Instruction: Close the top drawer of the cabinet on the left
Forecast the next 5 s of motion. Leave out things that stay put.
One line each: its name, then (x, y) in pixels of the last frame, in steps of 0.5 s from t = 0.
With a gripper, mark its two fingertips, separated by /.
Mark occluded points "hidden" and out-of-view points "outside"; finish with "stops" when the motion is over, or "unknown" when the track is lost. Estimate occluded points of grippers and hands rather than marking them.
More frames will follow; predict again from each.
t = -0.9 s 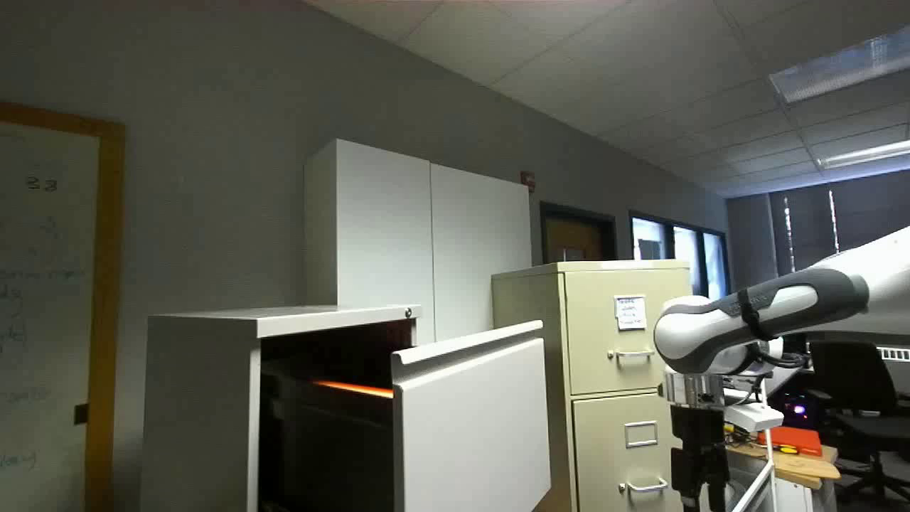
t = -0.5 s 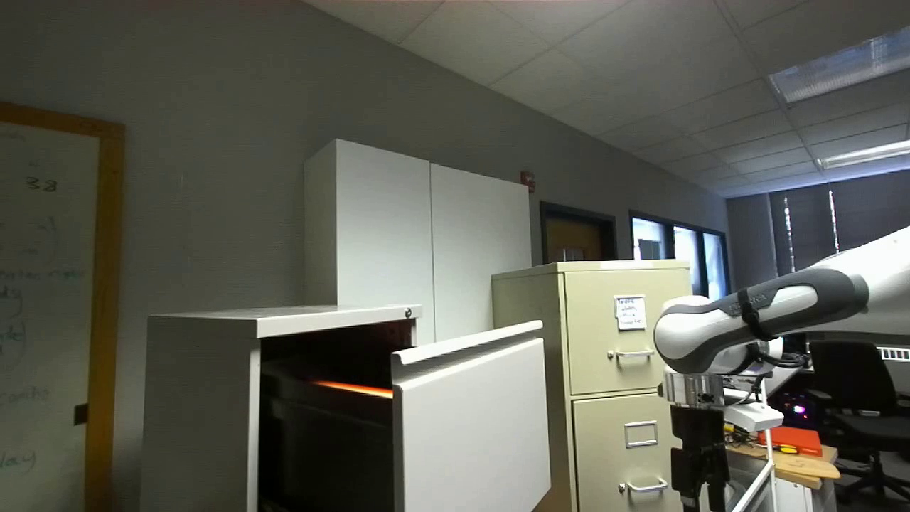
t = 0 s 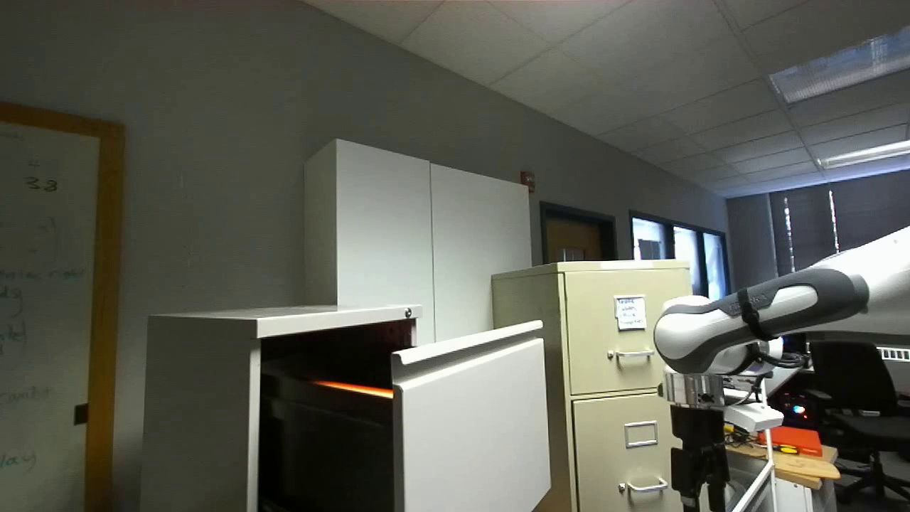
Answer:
light gray cabinet drawer: (419, 425) (419, 425) (419, 425) (419, 425) (419, 425) (419, 425) (418, 425) (413, 425) (392, 423) (372, 422) (356, 421)
gripper: outside outside (694, 495)/(673, 509) (657, 476)/(648, 484) (613, 437)/(612, 437) (581, 416)/(580, 416) (552, 394)/(552, 394) (523, 372)/(523, 372) (484, 368)/(484, 368) (450, 361)/(450, 361) (424, 358)/(424, 358)

